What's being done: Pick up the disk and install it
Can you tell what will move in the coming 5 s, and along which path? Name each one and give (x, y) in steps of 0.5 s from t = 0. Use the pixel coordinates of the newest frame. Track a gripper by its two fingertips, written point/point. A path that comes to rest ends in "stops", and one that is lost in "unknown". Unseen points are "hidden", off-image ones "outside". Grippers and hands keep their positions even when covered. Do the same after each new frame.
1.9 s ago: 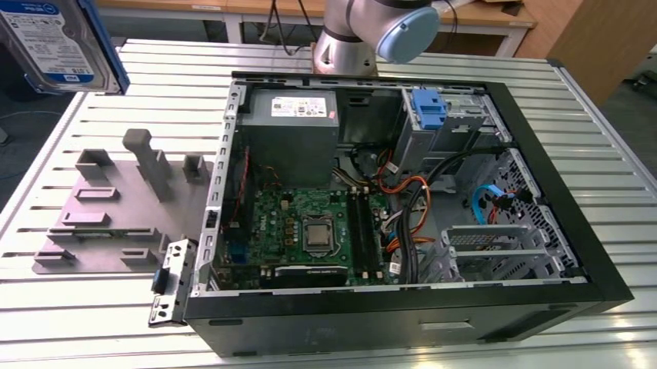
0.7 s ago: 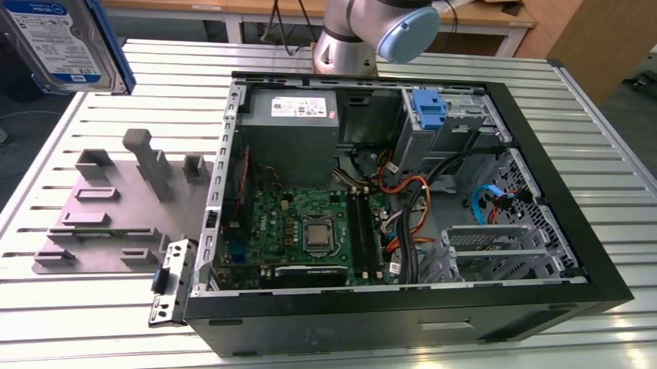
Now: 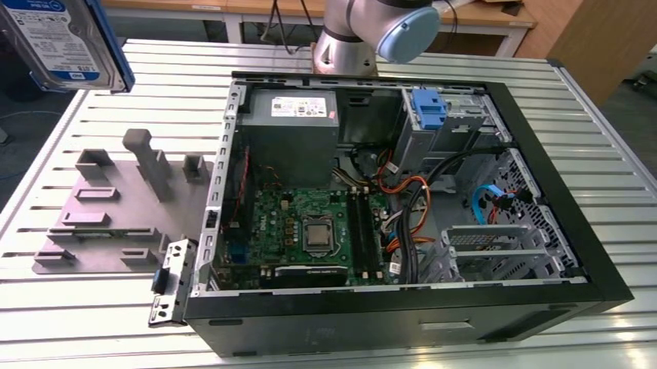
hard disk in blue caddy: (52, 25) (54, 24) (57, 24) (63, 24) (68, 24) (74, 25) (82, 25) (91, 26) (100, 27) stops

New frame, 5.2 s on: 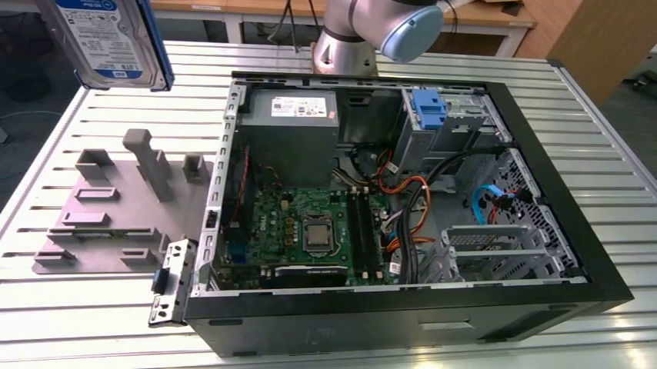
hard disk in blue caddy: (100, 24) (103, 24) (108, 24) (115, 24) (123, 24) (132, 25) (142, 26) (153, 27) (165, 28) (176, 28) (188, 29)

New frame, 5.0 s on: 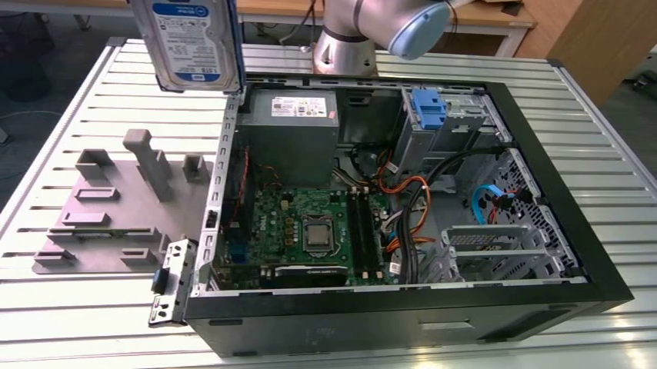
hard disk in blue caddy: (188, 29) (199, 29) (211, 30) (222, 31) (233, 32) (243, 32) (254, 33) (264, 33) (273, 34) (283, 34) (294, 35)
black robot gripper: (180, 2)/(185, 0) (192, 3)/(197, 0) (205, 3)/(209, 0) (217, 4)/(221, 0) (229, 5)/(232, 0) (240, 6)/(244, 1) (252, 6)/(255, 1) (263, 7)/(265, 1) (273, 8)/(275, 2) (284, 9)/(286, 3) (297, 9)/(298, 3)

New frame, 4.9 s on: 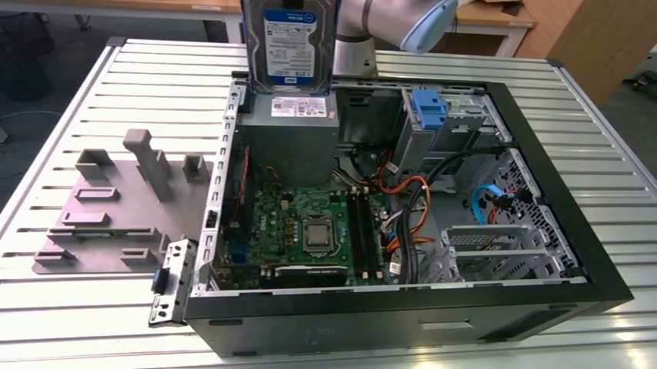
hard disk in blue caddy: (292, 35) (306, 35) (323, 36) (339, 36) (354, 37) (361, 38) (369, 39) (372, 39) (375, 41) (378, 44) (381, 48)
black robot gripper: (294, 9)/(295, 3) (310, 10)/(310, 3) (328, 11)/(328, 4) (346, 12)/(344, 4) (362, 12)/(360, 5) (370, 13)/(367, 6) (378, 13)/(375, 6) (381, 14)/(378, 7) (385, 17)/(381, 10) (388, 19)/(384, 12) (392, 23)/(387, 15)

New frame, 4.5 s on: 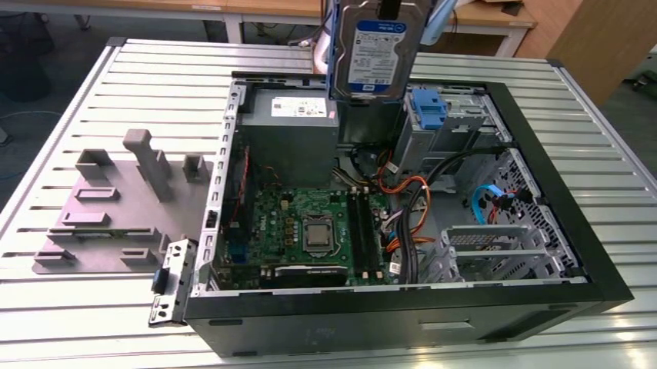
hard disk in blue caddy: (378, 44) (381, 48) (384, 51) (387, 55) (390, 59) (392, 63) (395, 68) (397, 73) stops
black robot gripper: (388, 19)/(384, 12) (392, 23)/(387, 15) (395, 26)/(391, 19) (399, 29)/(395, 22) (402, 34)/(397, 26) (404, 39)/(400, 31) (407, 44)/(403, 36) (410, 49)/(406, 41) stops

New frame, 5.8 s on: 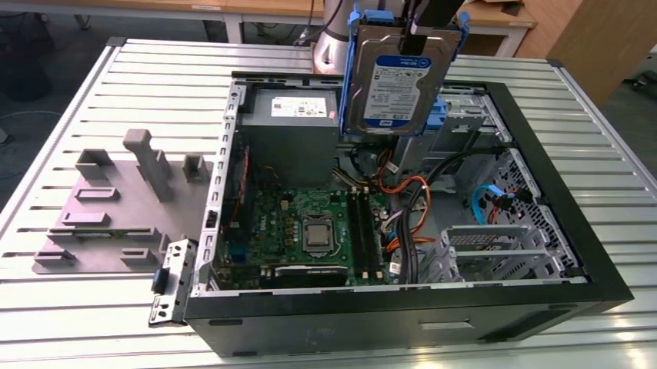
hard disk in blue caddy: (399, 78) (399, 79) (401, 84) (403, 89) (403, 92) stops
black robot gripper: (412, 54)/(408, 46) (412, 55)/(408, 47) (414, 60)/(409, 52) (416, 66)/(411, 58) (417, 70)/(412, 60) stops

